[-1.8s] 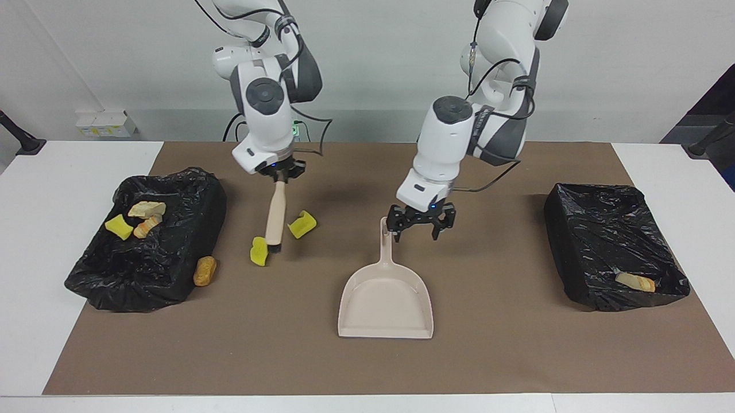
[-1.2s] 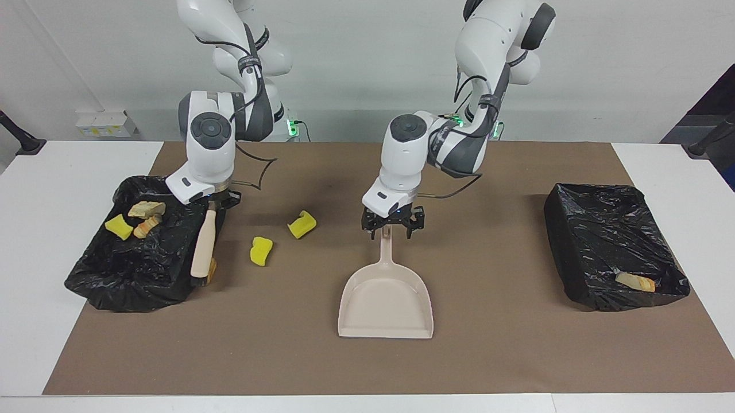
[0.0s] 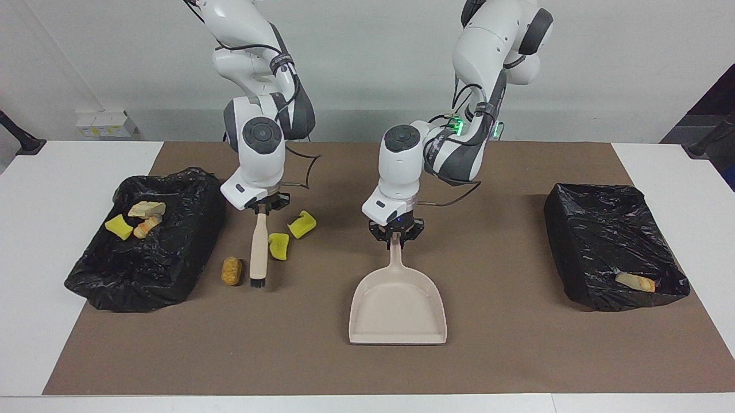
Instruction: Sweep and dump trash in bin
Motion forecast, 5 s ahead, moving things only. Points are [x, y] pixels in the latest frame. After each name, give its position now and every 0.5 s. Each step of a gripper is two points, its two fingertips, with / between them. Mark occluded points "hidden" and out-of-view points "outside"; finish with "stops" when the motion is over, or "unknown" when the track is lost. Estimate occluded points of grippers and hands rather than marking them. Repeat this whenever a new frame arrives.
beige hand brush: [261, 237] [219, 246] [214, 254] [247, 249] [287, 243] [335, 226] [364, 215] [365, 209] [326, 213] [305, 200] [304, 181]
beige dustpan: [397, 299] [424, 285] [425, 241] [415, 216] [410, 213] [410, 213] [410, 214] [409, 214] [408, 212] [409, 208] [409, 204]
yellow and green sponge piece: [278, 245] [278, 245] [278, 245] [281, 244] [302, 236] [339, 214] [361, 201] stops
notched yellow sponge piece: [302, 225] [302, 225] [302, 225] [303, 225] [308, 222] [320, 212] [327, 205] stops
golden brown nugget: [232, 271] [234, 271] [233, 271] [262, 266] [305, 259] [355, 242] [390, 230] [402, 227] [402, 223] [402, 218] [402, 214]
robot's left gripper: [391, 248]/[402, 248] [434, 228]/[446, 230] [458, 194]/[467, 199] [457, 178]/[464, 185] [451, 181]/[457, 188] stops
robot's right gripper: [258, 212]/[267, 213] [220, 219]/[230, 221] [213, 229]/[222, 230] [244, 226]/[253, 227] [283, 223]/[292, 222] [325, 210]/[333, 208] [368, 190]/[376, 187] [366, 184]/[374, 181] [313, 191]/[321, 189] [300, 178]/[308, 177] [302, 158]/[310, 159]

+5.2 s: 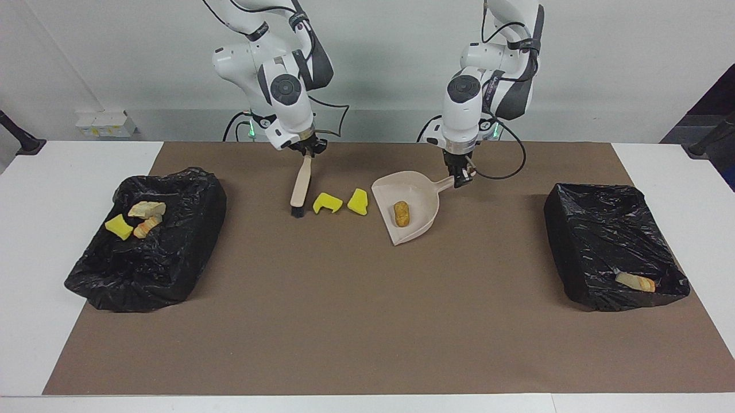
beige hand brush: [304, 176] [343, 186] [386, 182] [370, 190] [359, 195] [366, 192] [380, 185] [393, 177] stops
beige dustpan: [409, 203] [409, 203] [409, 204] [414, 213] [439, 228] [497, 237] [555, 233] [602, 222] [643, 215] [661, 206] [666, 201]
yellow and green sponge piece: [357, 202] [379, 195] [409, 193] [416, 202] [435, 217] [483, 229] [537, 225] [584, 213] [624, 204] [641, 196] [626, 197]
notched yellow sponge piece: [327, 203] [360, 205] [403, 202] [411, 215] [435, 232] [490, 244] [547, 240] [594, 228] [632, 219] [644, 212] [621, 212]
golden brown nugget: [402, 213] [402, 213] [415, 219] [429, 229] [461, 240] [522, 246] [581, 241] [628, 231] [669, 224] [673, 220] [644, 221]
robot's left gripper: [453, 180]/[457, 187] [453, 180]/[457, 187] [453, 180]/[457, 187] [455, 183]/[461, 190] [464, 187]/[472, 193] [498, 189]/[509, 192] [555, 185]/[567, 187] [611, 172]/[623, 176] [658, 163]/[672, 166] [695, 150]/[709, 154] [712, 144]/[726, 150]
robot's right gripper: [306, 155]/[313, 156] [340, 167]/[348, 167] [388, 160]/[396, 159] [361, 171]/[369, 169] [351, 174]/[359, 173] [349, 176]/[356, 174] [385, 161]/[393, 160] [392, 158]/[399, 158] [392, 158]/[399, 158] [389, 159]/[406, 160] [385, 156]/[414, 156]

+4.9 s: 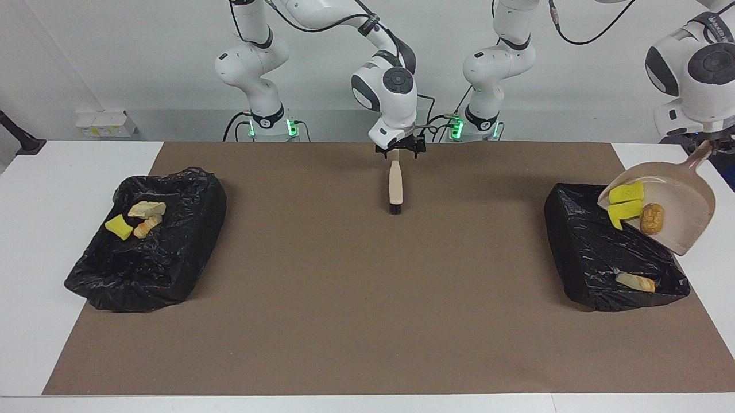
beige dustpan: [661, 202] [678, 198] [684, 203] [619, 226] [555, 237] [468, 239] [418, 255] [398, 264] [389, 265] stops
yellow and green sponge piece: [626, 193] [624, 206] [624, 216] hidden [624, 216] stops
notched yellow sponge piece: [625, 211] [611, 213] [602, 215] hidden hidden [602, 215] stops
golden brown nugget: [652, 218] [622, 228] [603, 234] [603, 234] hidden [603, 234] stops
robot's left gripper: [704, 144]/[719, 149] [726, 140]/outside outside [663, 166]/[678, 171] [564, 175]/[578, 178] [445, 185]/[456, 185] [402, 207]/[413, 207] [392, 217]/[402, 217] [382, 219]/[392, 219] [388, 222]/[413, 221] [458, 211]/[491, 208]
robot's right gripper: [388, 157]/[415, 157] [358, 156]/[389, 156] [312, 172]/[346, 171] [259, 189]/[295, 184] [194, 192]/[233, 189] [158, 163]/[199, 164] [166, 164]/[206, 165] stops

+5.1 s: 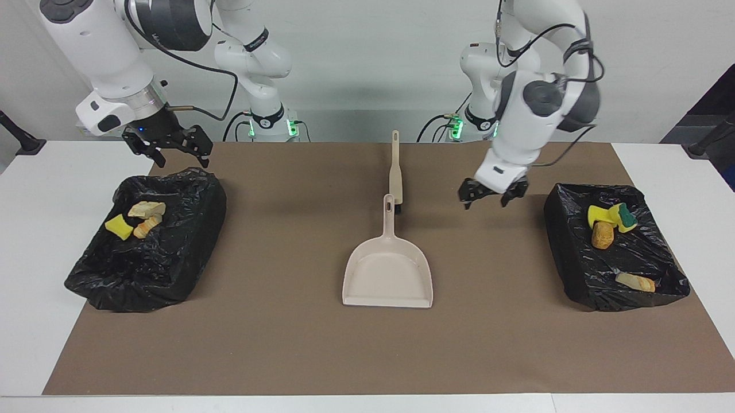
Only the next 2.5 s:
robot's left gripper: [470, 207]/[504, 204] [537, 190]/[571, 190] [569, 154]/[608, 153] [567, 135]/[607, 133] [563, 131]/[602, 131] [562, 126]/[602, 127]

